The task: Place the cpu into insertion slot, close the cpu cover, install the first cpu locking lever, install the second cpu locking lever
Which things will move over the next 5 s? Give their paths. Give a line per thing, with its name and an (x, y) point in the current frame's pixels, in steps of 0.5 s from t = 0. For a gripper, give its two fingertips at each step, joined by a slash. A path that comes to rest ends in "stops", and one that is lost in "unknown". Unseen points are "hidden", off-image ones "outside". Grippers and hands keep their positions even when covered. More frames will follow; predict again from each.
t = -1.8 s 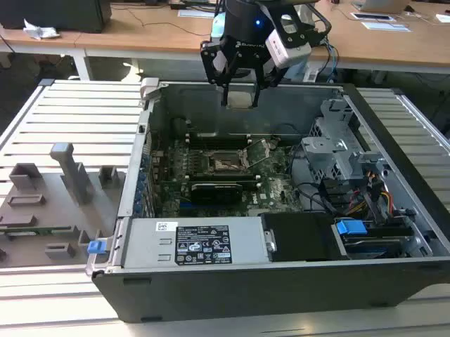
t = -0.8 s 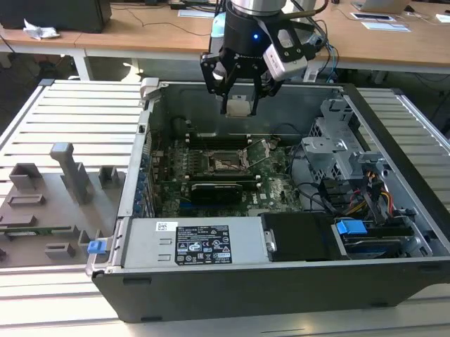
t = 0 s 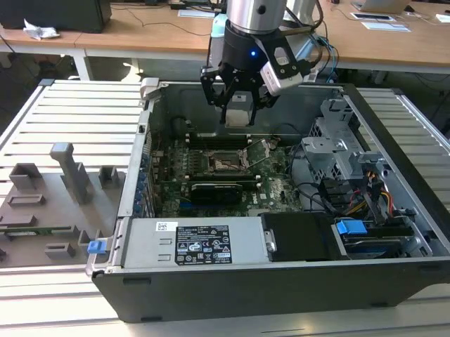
silver cpu chip: (237, 119) (236, 123) (236, 127) (236, 131) (236, 134) (235, 135) (234, 138) stops
gripper: (249, 124)/(225, 123) (248, 128)/(224, 128) (248, 132)/(224, 131) (247, 136)/(224, 136) (247, 140)/(224, 139) (246, 139)/(224, 139) (244, 140)/(223, 140) (244, 145)/(223, 145) stops

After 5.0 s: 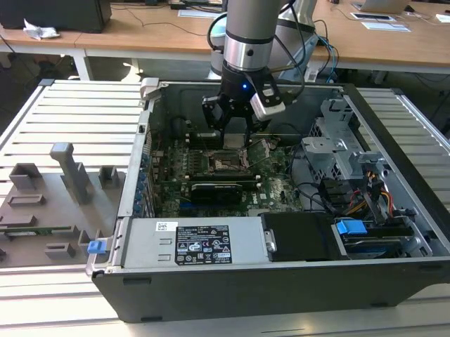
gripper: (245, 146)/(224, 145) (245, 147)/(223, 144) (244, 148)/(224, 144) (244, 149)/(224, 145) (245, 151)/(224, 146) (245, 152)/(224, 147) (245, 153)/(224, 147) stops

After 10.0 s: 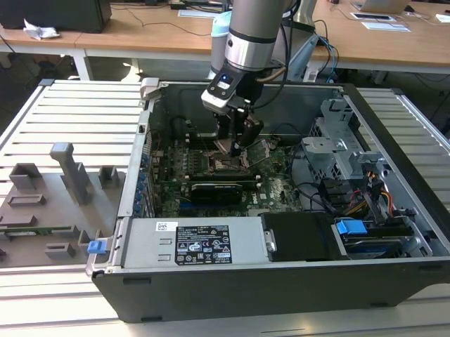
silver cpu chip: (227, 145) (227, 145) (227, 145) (226, 144) (226, 144) (226, 144) (226, 143) (226, 143) (229, 143) (234, 144) (238, 144)
gripper: (234, 156)/(223, 143) (233, 156)/(223, 143) (233, 156)/(223, 143) (232, 156)/(224, 142) (231, 155)/(224, 142) (230, 155)/(224, 141) (228, 155)/(225, 141) (227, 154)/(225, 140) (228, 154)/(226, 140) (234, 155)/(232, 141) (241, 155)/(239, 141)

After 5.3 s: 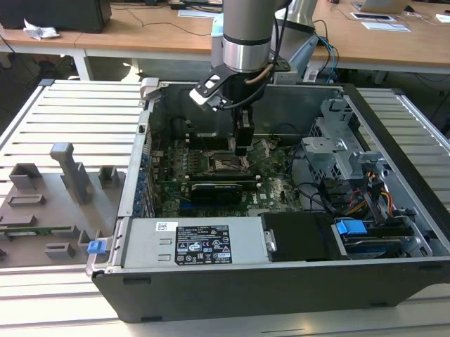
silver cpu chip: (240, 144) (237, 144) (234, 144) (232, 144) (231, 144) (231, 145) (230, 147) (229, 150) (228, 154) (228, 157) (227, 159)
gripper: (241, 155)/(239, 141) (237, 156)/(235, 142) (236, 155)/(234, 141) (232, 155)/(231, 141) (231, 155)/(229, 142) (231, 156)/(229, 142) (231, 157)/(229, 144) (229, 161)/(228, 148) (227, 165)/(226, 152) (227, 167)/(225, 154) (226, 169)/(225, 156)

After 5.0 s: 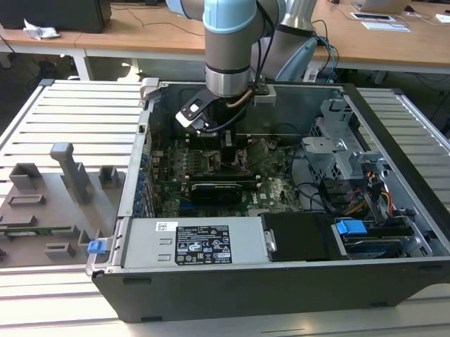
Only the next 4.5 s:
gripper: (226, 169)/(225, 156) (226, 171)/(225, 157) (226, 171)/(225, 157) (226, 172)/(225, 156) (227, 170)/(225, 154) (225, 165)/(224, 159) (222, 162)/(222, 161) (223, 162)/(223, 162) (229, 162)/(229, 162) (232, 158)/(232, 158)

